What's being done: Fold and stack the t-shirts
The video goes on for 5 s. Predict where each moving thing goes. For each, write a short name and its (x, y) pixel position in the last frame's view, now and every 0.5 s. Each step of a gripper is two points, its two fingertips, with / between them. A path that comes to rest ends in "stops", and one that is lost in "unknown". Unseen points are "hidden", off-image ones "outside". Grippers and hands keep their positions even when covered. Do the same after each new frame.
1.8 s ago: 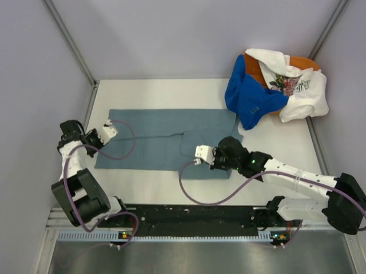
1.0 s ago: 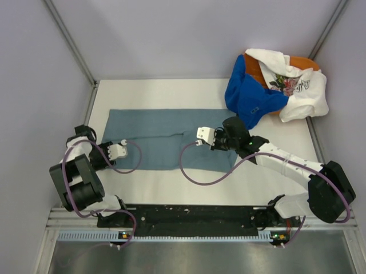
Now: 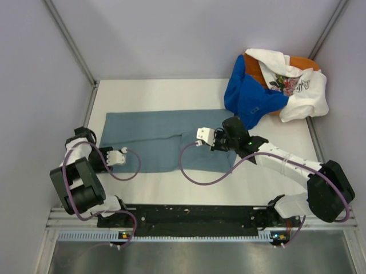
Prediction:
grey-blue t-shirt: (168, 142) (168, 142) (168, 141) (168, 141) (168, 141) (168, 141) (168, 141) (168, 141) (168, 141) (170, 136) (169, 134)
robot's left gripper: (100, 162)/(99, 173) (97, 162)/(98, 179) (97, 165)/(97, 165) (102, 161)/(102, 161) (102, 163)/(102, 163) (102, 161)/(102, 161) (104, 166)/(104, 166) (101, 164)/(104, 176) (98, 171)/(98, 171) (98, 146)/(98, 146) (100, 142)/(100, 142)
robot's right gripper: (213, 140)/(213, 140) (212, 141)/(213, 140) (213, 135)/(213, 135) (212, 134)/(212, 133) (210, 136)/(210, 136) (213, 134)/(213, 133) (214, 134)/(214, 133) (215, 138)/(216, 137) (216, 136)/(217, 135) (222, 125)/(222, 125) (223, 116)/(223, 116)

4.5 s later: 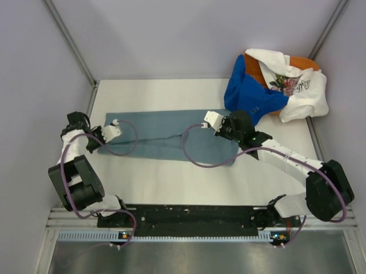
grey-blue t-shirt: (170, 135) (169, 134) (169, 132) (169, 132) (169, 132) (169, 132) (167, 134) (158, 139) (161, 135) stops
robot's left gripper: (98, 146)/(98, 146) (100, 142)/(100, 142) (100, 140)/(100, 140) (100, 139)/(102, 141) (92, 129)/(101, 136) (106, 145)/(113, 156) (109, 155)/(109, 155) (119, 181)/(119, 186) (114, 151)/(121, 162) (103, 153)/(111, 158) (108, 169)/(108, 169)
robot's right gripper: (222, 125)/(222, 125) (223, 116)/(223, 116) (220, 111)/(220, 110) (221, 112)/(221, 111) (218, 107)/(226, 98) (224, 143)/(233, 142) (225, 146)/(226, 146) (214, 129)/(215, 129) (218, 111)/(219, 110) (217, 104)/(223, 99) (215, 112)/(217, 111)

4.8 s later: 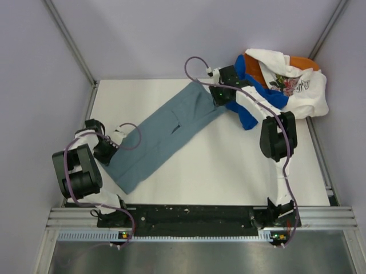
grey-blue t-shirt: (161, 135) (163, 137) (166, 139) (168, 139) (168, 139) (168, 138) (170, 138) (179, 139) (179, 139) (179, 139) (179, 130)
robot's left gripper: (108, 165)/(108, 165) (114, 182)/(114, 182) (136, 187)/(136, 188) (132, 178)/(134, 186) (129, 165)/(133, 173) (131, 170)/(135, 178) (135, 169)/(138, 180) (154, 185)/(148, 201) (156, 193)/(153, 200) (155, 195)/(155, 195) (160, 170)/(160, 170)
robot's right gripper: (215, 105)/(220, 103) (209, 110)/(210, 110) (203, 93)/(203, 93) (194, 92)/(205, 92) (174, 176)/(172, 159) (176, 200)/(170, 188) (186, 194)/(185, 193) (206, 194)/(206, 193) (207, 196)/(204, 189) (202, 199)/(201, 197) (198, 170)/(198, 169)

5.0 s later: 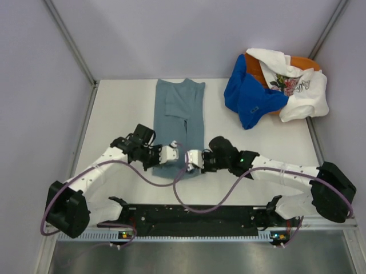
grey-blue t-shirt: (179, 129) (179, 122) (179, 119) (179, 119) (179, 119) (179, 119) (180, 128) (180, 144) (180, 143) (181, 134) (181, 128)
robot's left gripper: (160, 166)/(160, 166) (157, 124)/(157, 124) (157, 124)/(158, 125) (150, 102)/(154, 106) (157, 144)/(159, 155) (157, 152)/(157, 158) (154, 156)/(154, 156) (144, 173)/(144, 173) (152, 134)/(152, 134) (164, 111)/(164, 111) (163, 109)/(164, 109)
robot's right gripper: (198, 164)/(198, 163) (198, 126)/(198, 125) (198, 121)/(198, 120) (202, 109)/(206, 103) (196, 154)/(196, 144) (201, 153)/(201, 150) (199, 157)/(199, 156) (197, 176)/(197, 176) (206, 137)/(206, 136) (210, 121)/(211, 121) (208, 111)/(210, 110)

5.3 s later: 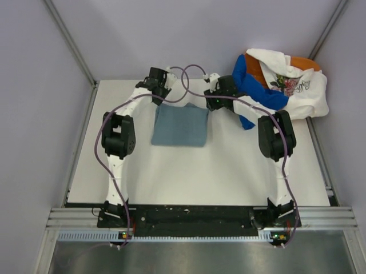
grey-blue t-shirt: (180, 126) (180, 126) (180, 126) (180, 126) (181, 126) (181, 126) (186, 134) (191, 144) (215, 162) (247, 167) (275, 169)
robot's left gripper: (153, 98)/(158, 101) (160, 114)/(164, 116) (156, 122)/(161, 124) (152, 120)/(163, 120) (159, 123)/(160, 123) (160, 124)/(160, 124) (159, 126)/(160, 126) (138, 124)/(153, 124) (137, 120)/(152, 121) (139, 118)/(153, 120) (139, 116)/(153, 119)
robot's right gripper: (208, 107)/(214, 103) (203, 118)/(203, 118) (202, 131)/(204, 130) (205, 127)/(215, 126) (210, 128)/(225, 126) (204, 127)/(216, 129) (200, 125)/(201, 126) (209, 138)/(210, 138) (236, 154)/(237, 154) (273, 159)/(274, 159) (301, 168)/(302, 168)

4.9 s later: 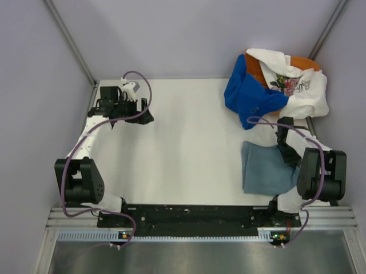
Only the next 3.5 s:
grey-blue t-shirt: (272, 169) (278, 169) (280, 169) stops
robot's left gripper: (139, 116)/(153, 119) (138, 116)/(153, 119) (135, 116)/(151, 119) (132, 116)/(148, 120) (127, 125)/(144, 131) (126, 140)/(143, 147) (126, 148)/(144, 154) (125, 147)/(143, 152)
robot's right gripper: (298, 168)/(299, 167) (307, 171)/(315, 169) (274, 130)/(285, 128) (250, 152)/(259, 152) (241, 140)/(261, 140) (217, 150)/(233, 141) stops

